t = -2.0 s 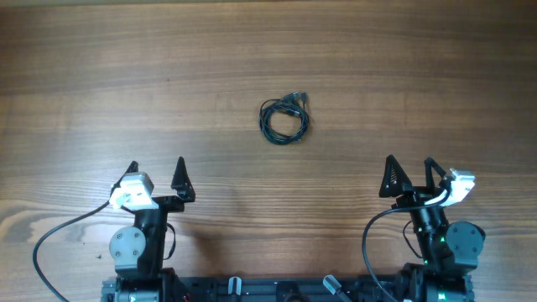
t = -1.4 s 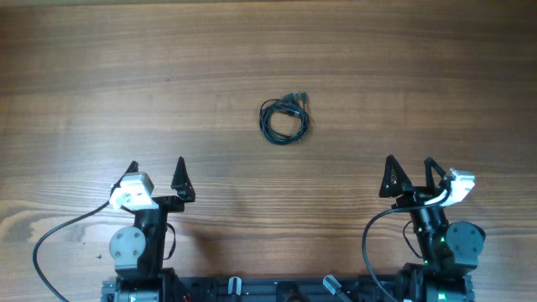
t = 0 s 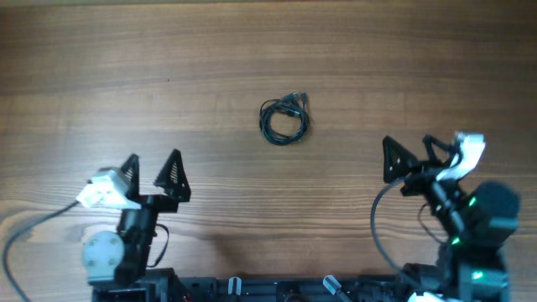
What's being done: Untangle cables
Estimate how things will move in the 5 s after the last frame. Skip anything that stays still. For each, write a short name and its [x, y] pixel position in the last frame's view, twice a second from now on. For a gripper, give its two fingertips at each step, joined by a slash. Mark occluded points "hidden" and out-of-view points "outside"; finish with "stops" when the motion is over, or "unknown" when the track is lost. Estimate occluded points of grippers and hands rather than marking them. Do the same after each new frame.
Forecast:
short black cable: [284, 119] [284, 119] [284, 119] [284, 119] [285, 116] [288, 98] [290, 80] [288, 86] [284, 90] [290, 94] [294, 94]
thin black cable: [284, 119] [284, 119] [284, 119] [284, 119] [285, 116] [285, 100] [285, 84] [285, 91] [283, 94] [286, 98] [290, 99]
black USB cable: [284, 119] [284, 119] [284, 119] [284, 119] [285, 116] [287, 100] [289, 84] [287, 91] [284, 95] [289, 99] [293, 99]
robot's left gripper: [136, 154]/[175, 149] [173, 145]/[204, 138] [215, 122]/[257, 114] [198, 107]/[232, 99] [191, 108]/[223, 100] [188, 113]/[224, 104] [216, 105]/[221, 104] [225, 93]/[260, 89] [238, 101]/[259, 96] [236, 90]/[249, 61] [237, 103]/[240, 74]
robot's right gripper: [386, 137]/[424, 136] [371, 122]/[405, 129] [307, 139]/[344, 126] [292, 113]/[322, 117] [293, 122]/[315, 129] [298, 136]/[299, 136] [312, 85]/[313, 85] [310, 91]/[311, 90] [307, 93]/[308, 93] [310, 98]/[311, 97] [317, 95]/[319, 94]

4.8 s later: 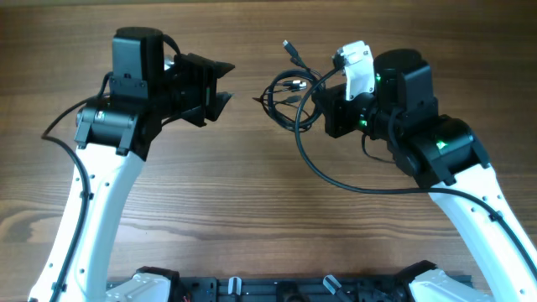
short black cable: [293, 94] [295, 94] [298, 95] [307, 94] [303, 85] [289, 76] [284, 83] [282, 82] [286, 82] [280, 81] [261, 77]
thin black cable: [289, 99] [291, 99] [294, 100] [285, 96] [284, 94] [287, 97] [281, 103] [281, 104] [284, 105] [275, 103] [257, 101]
black USB cable: [292, 99] [294, 99] [297, 100] [306, 99] [302, 91] [288, 82] [282, 90] [277, 90] [280, 93] [274, 94] [256, 90]
robot's left gripper: [230, 92]/[232, 67] [254, 103]/[258, 71] [268, 88]/[270, 78] [237, 70]/[237, 70] [196, 74]/[196, 73] [227, 102]/[238, 75] [255, 90]/[269, 95] [270, 87]/[276, 90] [211, 59]/[211, 58] [180, 69]/[183, 69] [225, 82]/[240, 86]
robot's right gripper: [315, 96]/[317, 96] [318, 97]/[319, 96] [318, 97]/[320, 97] [330, 99]/[331, 98] [330, 95]/[331, 95] [307, 80]/[309, 79] [299, 95]/[300, 94] [296, 93]/[297, 92] [299, 98]/[300, 97] [291, 76]/[292, 75] [281, 86]/[282, 85]

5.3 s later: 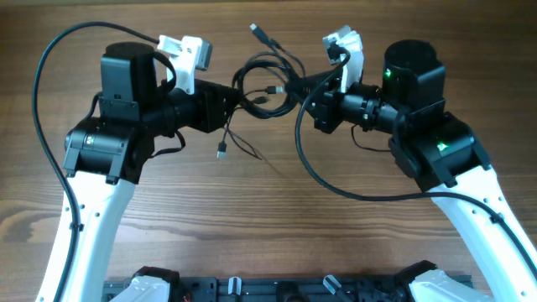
short black cable: [265, 78] [267, 80] [262, 82] [261, 85] [266, 83] [272, 70] [255, 54] [214, 44] [213, 49] [250, 72] [289, 134]
thin black cable: [261, 104] [259, 108] [256, 109] [256, 110] [260, 107] [265, 97] [259, 87] [224, 79] [217, 82] [247, 97] [289, 134]
black USB cable: [259, 91] [262, 93] [257, 95] [256, 98] [261, 96] [267, 85] [251, 69] [212, 60] [211, 66] [250, 82] [306, 122]
robot's left gripper: [223, 89]/[242, 95] [219, 87]/[247, 95] [225, 80]/[252, 87] [241, 89]/[243, 90] [242, 90]/[242, 90] [240, 76]/[240, 76] [237, 57]/[237, 57] [177, 54]/[177, 54] [188, 61]/[188, 61] [216, 65]/[216, 65] [220, 70]/[220, 70]
robot's right gripper: [290, 85]/[291, 85] [288, 84]/[289, 83] [282, 86]/[283, 86] [285, 88]/[286, 87] [279, 98]/[315, 88] [302, 98]/[303, 98] [299, 85]/[299, 85] [275, 79]/[289, 68] [253, 80]/[264, 72] [258, 78]/[259, 78] [353, 105]/[354, 105]

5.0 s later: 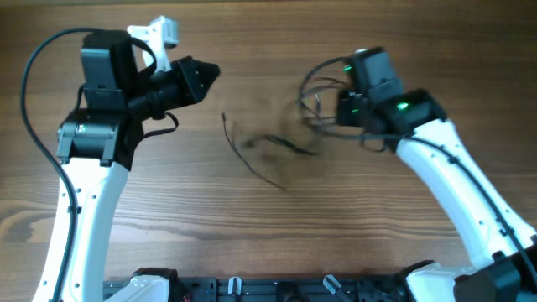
short black cable: [289, 134] [241, 113] [276, 147] [283, 126] [287, 120] [286, 116] [274, 112] [258, 99] [244, 142] [239, 159] [239, 159]
thin black cable: [289, 134] [235, 113] [262, 141] [268, 142] [270, 138] [271, 132] [268, 129] [257, 106] [263, 113] [282, 121] [281, 120]
black USB cable: [306, 122] [243, 98] [272, 137] [283, 116] [285, 110] [284, 104] [274, 101] [261, 99] [276, 115] [300, 123] [291, 124]
robot's left gripper: [220, 70]/[220, 70] [214, 80]/[215, 80] [231, 79]/[250, 77] [239, 84]/[256, 82] [256, 93]/[279, 92] [262, 94]/[287, 95] [253, 99]/[281, 100] [210, 84]/[241, 79] [150, 104]/[178, 92] [228, 103]/[247, 98] [252, 95]/[273, 98]
robot's right gripper: [353, 105]/[354, 105] [273, 83]/[273, 83] [262, 119]/[261, 119] [285, 96]/[285, 95] [287, 75]/[287, 75] [288, 77]/[288, 76] [288, 76]/[288, 76] [298, 91]/[298, 91] [339, 105]/[339, 105] [330, 68]/[330, 67] [330, 46]/[323, 67]

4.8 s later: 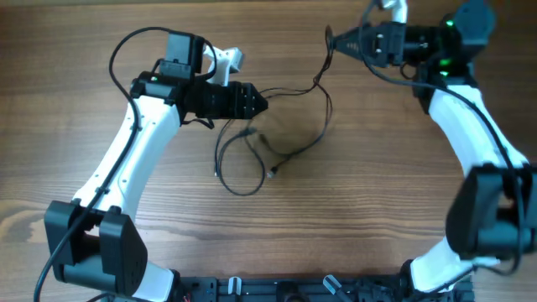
short black cable: [239, 159] [239, 159] [239, 159] [239, 159] [239, 159] [241, 160] [245, 162] [249, 163] [276, 133] [309, 94] [404, 99]
thin black cable: [284, 113] [278, 131] [281, 140] [290, 140] [291, 138] [286, 137] [275, 136] [264, 134] [270, 141] [279, 149] [285, 154]
black USB cable: [294, 117] [288, 134] [290, 143] [298, 142] [299, 140] [297, 140] [295, 140] [293, 141] [295, 143] [298, 145] [300, 147]
robot's left gripper: [246, 105]/[267, 105] [247, 68]/[271, 85] [244, 87]/[268, 99] [224, 94]/[253, 100] [222, 94]/[251, 98] [182, 86]/[213, 83] [93, 108]/[126, 89] [96, 139]/[128, 121] [98, 139]/[131, 122] [113, 135]/[144, 120] [119, 136]/[149, 121]
robot's right gripper: [337, 46]/[329, 46] [283, 84]/[279, 93] [260, 121]/[277, 147] [299, 139]/[328, 155] [318, 131]/[353, 143] [273, 142]/[306, 129] [228, 133]/[258, 120] [241, 155]/[242, 155] [266, 118]/[266, 118] [291, 26]/[291, 26] outside

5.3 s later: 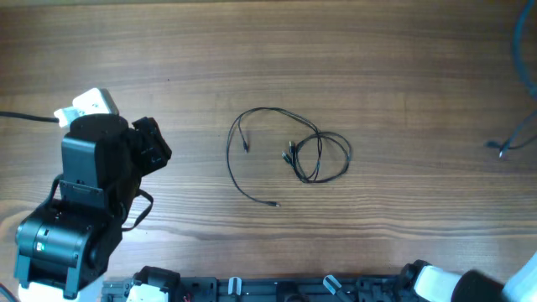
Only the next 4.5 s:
robot's left gripper: [123, 137]/[153, 122] [127, 143]/[159, 128] [152, 130]/[180, 118] [154, 130]/[183, 118] [154, 131]/[183, 119] [158, 129]/[193, 118] [163, 132]/[204, 126] [164, 136]/[202, 130] stops
robot's right gripper: outside outside outside outside [493, 53]/[512, 91] [318, 111]/[355, 102] [318, 176]/[358, 167] [299, 183]/[331, 181] [299, 175]/[316, 174] [315, 183]/[333, 179]

